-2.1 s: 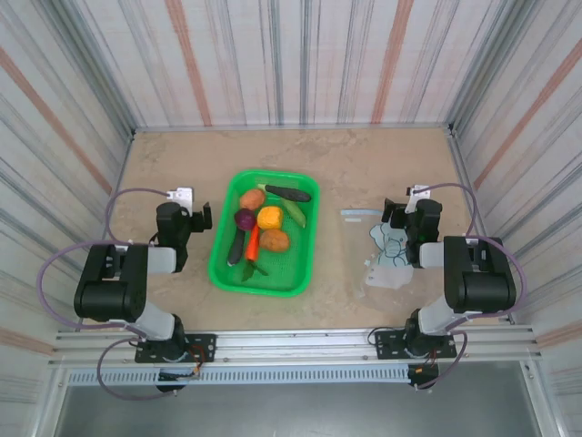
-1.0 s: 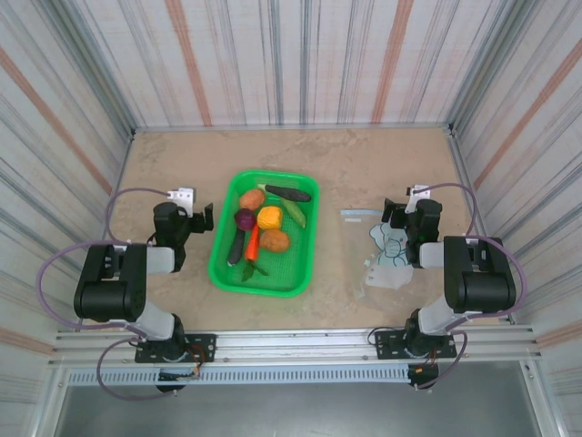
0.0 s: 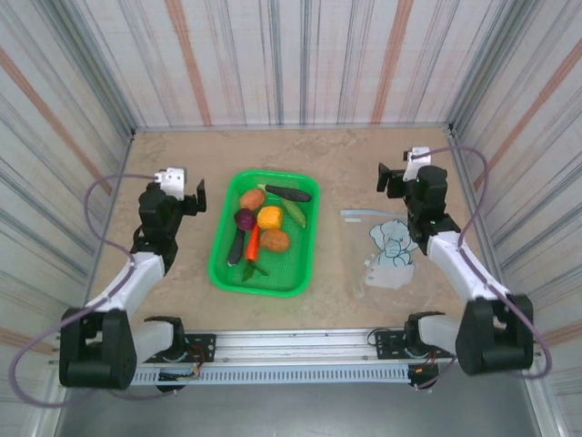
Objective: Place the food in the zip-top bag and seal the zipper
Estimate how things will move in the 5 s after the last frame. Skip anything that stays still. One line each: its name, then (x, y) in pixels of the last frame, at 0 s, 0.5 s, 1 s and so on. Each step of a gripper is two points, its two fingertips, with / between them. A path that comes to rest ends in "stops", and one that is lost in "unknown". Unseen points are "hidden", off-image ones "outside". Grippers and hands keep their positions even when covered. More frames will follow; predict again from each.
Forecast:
green plastic basket: (265, 233) (265, 233) (265, 233) (267, 225) (278, 189) (280, 175) (282, 164) stops
brown potato: (274, 240) (274, 240) (274, 240) (276, 233) (284, 201) (287, 187) (289, 176) stops
yellow bell pepper: (270, 218) (270, 218) (270, 218) (272, 210) (282, 178) (285, 160) (287, 146) stops
purple onion: (245, 218) (245, 218) (245, 218) (248, 212) (260, 181) (265, 168) (268, 157) stops
reddish-orange potato: (252, 198) (252, 198) (252, 198) (254, 192) (264, 162) (268, 149) (271, 138) stops
orange carrot with leaves: (253, 249) (253, 249) (253, 249) (255, 241) (264, 206) (268, 192) (270, 181) stops
dark eggplant: (236, 246) (236, 246) (236, 246) (239, 238) (250, 203) (252, 188) (255, 177) stops
dark eggplant: (286, 193) (286, 193) (286, 193) (288, 186) (298, 157) (299, 143) (299, 133) stops
light green cucumber: (294, 212) (294, 212) (294, 212) (296, 205) (304, 176) (306, 163) (308, 153) stops
robot's left gripper: (169, 178)/(203, 182) (187, 181)/(224, 188) (213, 278)/(241, 280) (248, 298)/(277, 305) (263, 243)/(292, 245) (256, 213)/(286, 219) (257, 216)/(287, 228) (260, 217)/(289, 230) (257, 215)/(286, 227) stops
robot's right gripper: (380, 165)/(414, 164) (371, 188)/(403, 186) (355, 232)/(386, 235) (351, 225)/(383, 229) (368, 216)/(400, 230) (378, 191)/(399, 213) (367, 207)/(379, 225) (364, 214)/(369, 221) (371, 212)/(372, 213) (366, 211)/(376, 225) (365, 223)/(366, 226)

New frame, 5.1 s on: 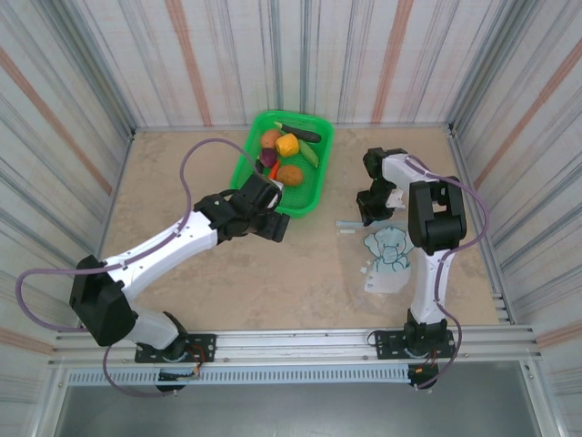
green plastic basket: (282, 164) (284, 163) (284, 163) (284, 163) (284, 163) (284, 163) (284, 163) (284, 163) (286, 165) (294, 171) (323, 193)
clear zip-top bag: (382, 265) (382, 211) (338, 179) (332, 188) (331, 190) (333, 190) (297, 180) (222, 164) (209, 183) (219, 211) (233, 215)
brown potato: (289, 176) (289, 176) (289, 176) (289, 176) (289, 176) (289, 176) (289, 176) (289, 176) (292, 177) (300, 181) (328, 201)
yellow bell pepper: (287, 146) (287, 146) (287, 146) (287, 146) (287, 146) (287, 146) (287, 146) (287, 146) (288, 147) (292, 152) (312, 175)
purple onion: (268, 157) (268, 157) (268, 157) (268, 157) (268, 157) (268, 157) (268, 157) (268, 157) (270, 159) (276, 166) (297, 191)
reddish-orange potato: (271, 138) (271, 138) (271, 138) (271, 138) (271, 138) (271, 138) (271, 138) (271, 138) (271, 141) (274, 148) (290, 172)
orange carrot with leaves: (270, 181) (270, 181) (270, 181) (270, 181) (270, 181) (270, 181) (270, 181) (270, 181) (273, 183) (281, 190) (311, 215)
dark eggplant: (255, 177) (255, 177) hidden hidden hidden hidden hidden (255, 177) (258, 179) (267, 188) (295, 218)
dark eggplant: (299, 133) (299, 133) (299, 133) (299, 133) (299, 133) (299, 133) (299, 133) (299, 133) (299, 134) (301, 138) (314, 159)
light green cucumber: (308, 153) (308, 153) (308, 153) (308, 153) (308, 153) (308, 153) (308, 153) (308, 153) hidden hidden (335, 176)
robot's left gripper: (255, 214)/(284, 225) (242, 207)/(273, 214) (262, 199)/(287, 200) (287, 214)/(304, 212) (305, 201)/(314, 199) (317, 203)/(320, 203) (315, 190)/(316, 190) (215, 167)/(216, 167) (185, 184)/(185, 184) (228, 201)/(228, 201) (240, 201)/(241, 201)
robot's right gripper: (365, 224)/(366, 225) (362, 176)/(362, 176) (345, 186)/(345, 186) (341, 216)/(341, 216) (333, 219)/(333, 219) (332, 216)/(332, 216) (329, 211)/(348, 214) (339, 171)/(358, 175) (308, 182)/(313, 183) (326, 203)/(326, 203) (365, 226)/(378, 232)

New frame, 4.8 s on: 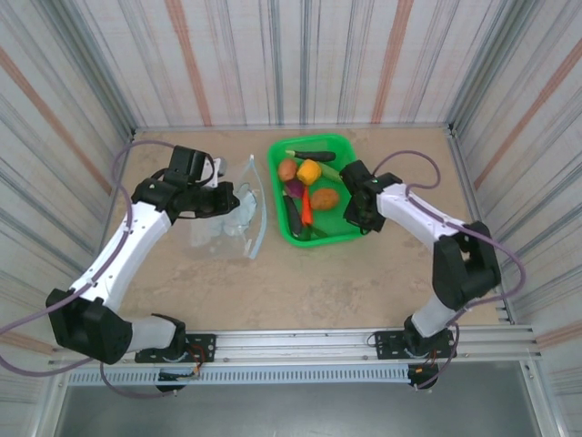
green plastic basket: (319, 190) (331, 197) stops
clear zip-top bag: (229, 215) (241, 215) stops
brown potato: (325, 198) (334, 207) (333, 210) (331, 213) (330, 213) (329, 214) (334, 208) (294, 171) (266, 193) (253, 216) (240, 239)
purple onion: (294, 188) (303, 197) (302, 198) (300, 197) (299, 197) (299, 197) (299, 197) (299, 197) hidden hidden hidden
orange carrot with leaves: (307, 212) (317, 221) stops
dark eggplant: (292, 215) (302, 224) stops
dark eggplant: (312, 156) (318, 165) (318, 167) (317, 167) (316, 167) (316, 167) (316, 167) hidden hidden hidden hidden
light green cucumber: (332, 173) (340, 181) (340, 183) (337, 183) (336, 183) (336, 183) (336, 183) hidden hidden hidden hidden
robot's right gripper: (359, 222)/(364, 224) (350, 204)/(377, 218) (333, 196)/(354, 217) (337, 199)/(346, 209) (336, 191)/(352, 210) (319, 206)/(334, 223) (328, 202)/(339, 213) (287, 175)/(297, 177) (258, 200)/(270, 199) (253, 215)/(276, 211) (272, 195)/(291, 193)

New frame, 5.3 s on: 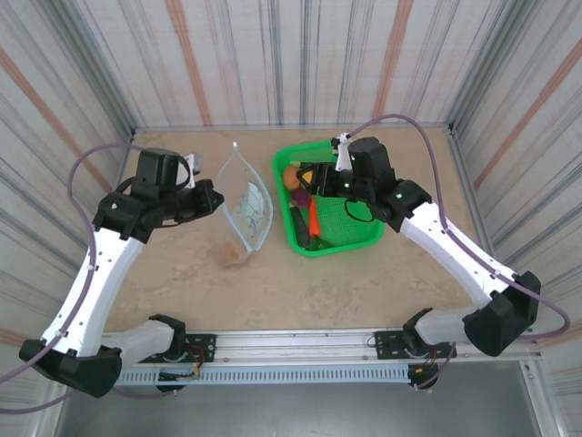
yellow bell pepper: (313, 179) (312, 180) (313, 183) (302, 189) (280, 196) (257, 203) (246, 229) (239, 229) stops
robot's left gripper: (222, 199)/(222, 199) (226, 198)/(226, 198) (230, 195)/(230, 195) (236, 196)/(236, 196) (238, 197)/(239, 196) (238, 197)/(238, 196) (238, 196)/(238, 196) (233, 195)/(233, 195) stops
robot's right gripper: (299, 175)/(319, 177) (308, 172)/(333, 186) (310, 175)/(328, 187) (316, 177)/(332, 188) (272, 174)/(289, 173) (250, 202)/(269, 198) (238, 196)/(266, 189) (242, 194)/(265, 188) (290, 164)/(310, 164) (297, 189)/(317, 192) (290, 195)/(311, 198)

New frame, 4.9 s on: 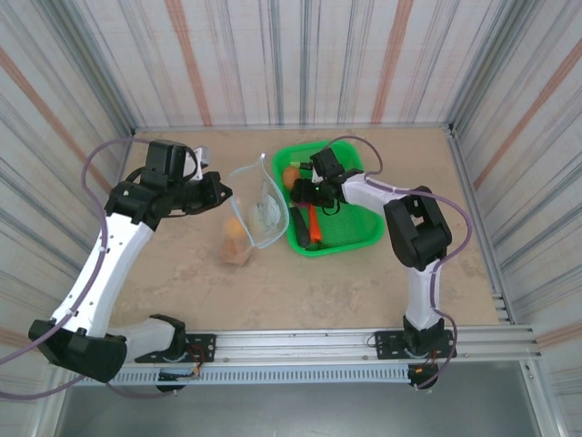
purple onion: (300, 198) (304, 196) (303, 187) (286, 180) (269, 194) (252, 208) (232, 208) (234, 205) (241, 203) stops
orange carrot with leaves: (315, 225) (338, 219) (332, 221) stops
robot's right gripper: (292, 195)/(314, 199) (292, 194)/(308, 195) (304, 179)/(319, 181) (264, 181)/(279, 176) (238, 206)/(257, 199) (232, 189)/(254, 184) (231, 193)/(254, 187) (258, 170)/(275, 166) (313, 181)/(329, 183) (293, 175)/(314, 181) (287, 177)/(304, 184)

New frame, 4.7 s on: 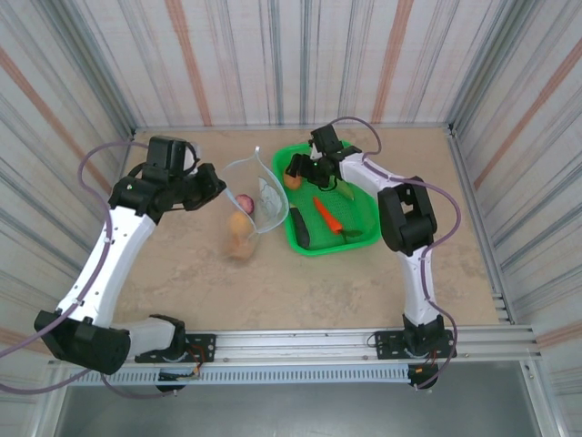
yellow bell pepper: (240, 224) (239, 224) (235, 224) (230, 224) stops
purple onion: (244, 204) (244, 204) (237, 205) (230, 205) stops
reddish-orange potato: (292, 177) (294, 177) (287, 173) (281, 170) (260, 173) (231, 181) (243, 202) (240, 208) (241, 208) stops
robot's left gripper: (224, 186)/(224, 186) (220, 185)/(220, 185) (217, 185)/(217, 184) (215, 184)/(215, 184) (217, 186)/(217, 186) (217, 185)/(217, 185) (214, 182)/(215, 182) (214, 183)/(214, 183) (217, 190)/(218, 190) (222, 194)/(222, 194) (215, 204)/(215, 204)
robot's right gripper: (287, 172)/(308, 179) (289, 175)/(301, 181) (298, 181)/(308, 186) (299, 169)/(310, 172) (249, 189)/(263, 186) (228, 187)/(244, 183) (230, 195)/(251, 190) (285, 168)/(306, 167) (319, 207)/(340, 205) (319, 215)/(335, 213) (327, 215)/(334, 214)

